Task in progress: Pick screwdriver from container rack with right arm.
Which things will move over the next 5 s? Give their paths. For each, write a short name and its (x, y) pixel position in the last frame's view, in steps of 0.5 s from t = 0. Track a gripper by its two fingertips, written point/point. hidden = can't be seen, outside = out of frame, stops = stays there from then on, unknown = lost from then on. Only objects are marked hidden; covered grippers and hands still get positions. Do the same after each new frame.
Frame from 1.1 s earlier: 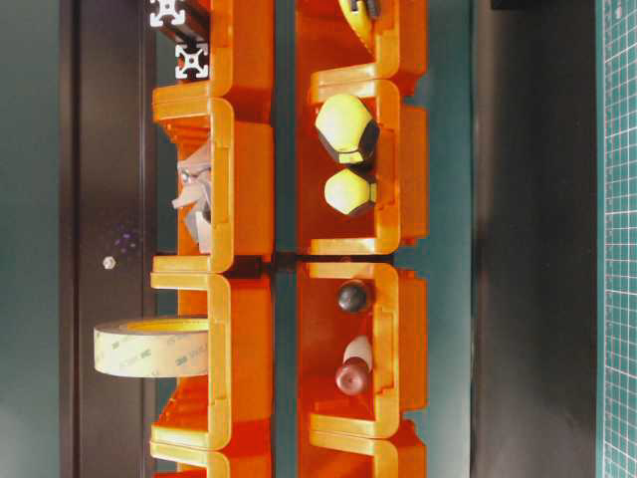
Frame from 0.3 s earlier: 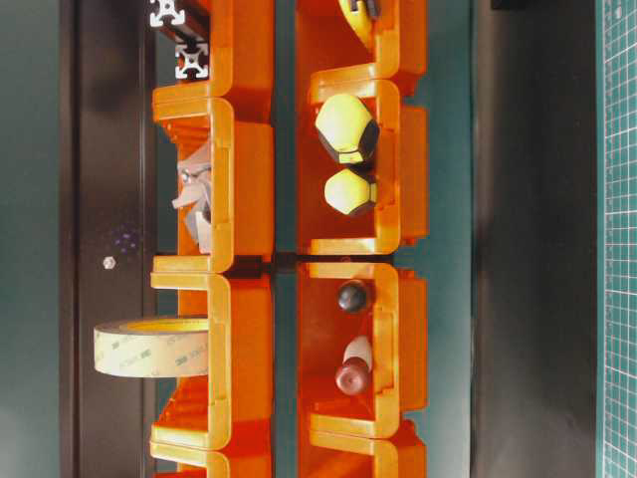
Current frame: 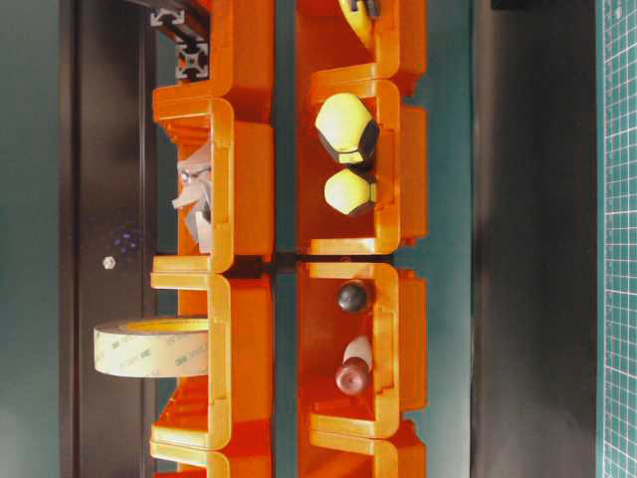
large yellow and black screwdriver: (347, 129) (347, 129) (347, 129) (347, 129) (347, 130) (337, 134) (308, 123) (280, 87) (252, 51) (246, 23) (385, 40)
black robot gripper: (207, 39)/(284, 0) (203, 43)/(286, 0) (206, 57)/(295, 22) (266, 104)/(384, 72) (294, 160)/(390, 138) (329, 165)/(378, 142) (285, 139)/(340, 125) outside outside outside outside

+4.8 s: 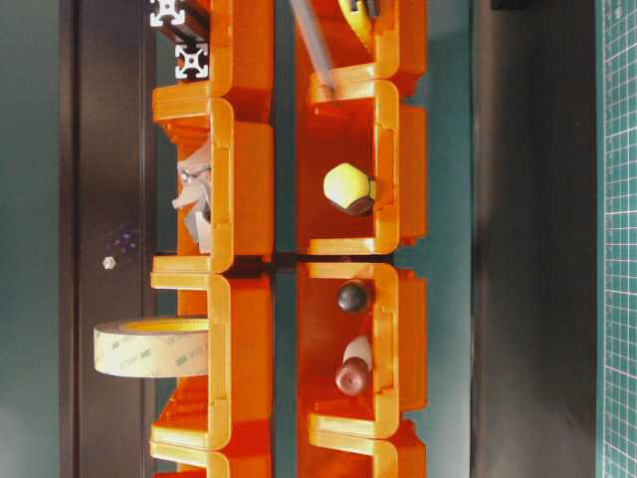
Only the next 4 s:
large yellow and black screwdriver: (307, 28) (515, 62) (584, 170) (604, 194) hidden hidden hidden hidden hidden
black robot gripper: outside outside (533, 137)/(619, 99) (567, 184)/(635, 147) outside outside outside outside outside

